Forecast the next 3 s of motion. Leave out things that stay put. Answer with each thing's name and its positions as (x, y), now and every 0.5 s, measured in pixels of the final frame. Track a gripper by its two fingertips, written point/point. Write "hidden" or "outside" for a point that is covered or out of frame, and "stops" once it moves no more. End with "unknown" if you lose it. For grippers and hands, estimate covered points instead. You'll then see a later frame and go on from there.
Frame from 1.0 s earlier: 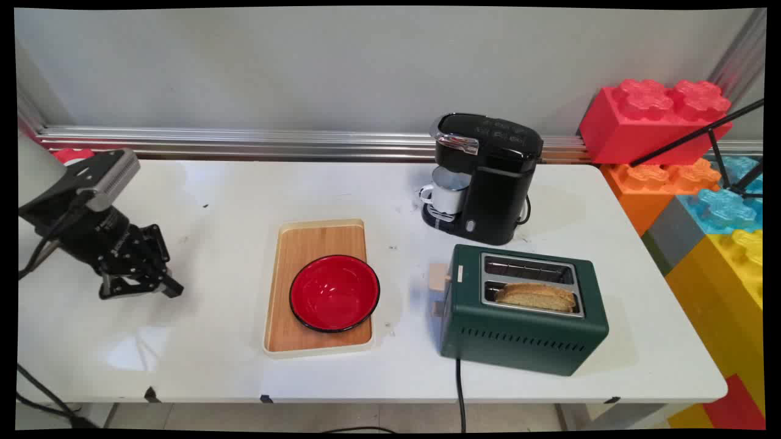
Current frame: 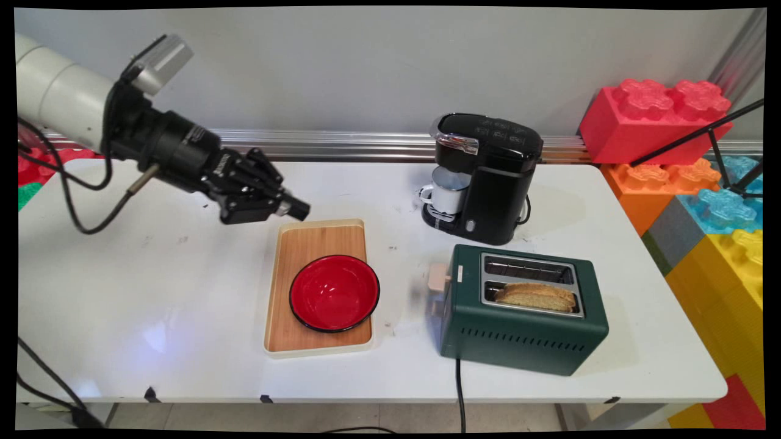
black robot gripper: (304, 217)/(307, 209) (354, 233)/(359, 225) (408, 254)/(411, 246) (426, 265)/(430, 258) (439, 274)/(443, 267) (441, 279)/(444, 271) (438, 283)/(442, 276)

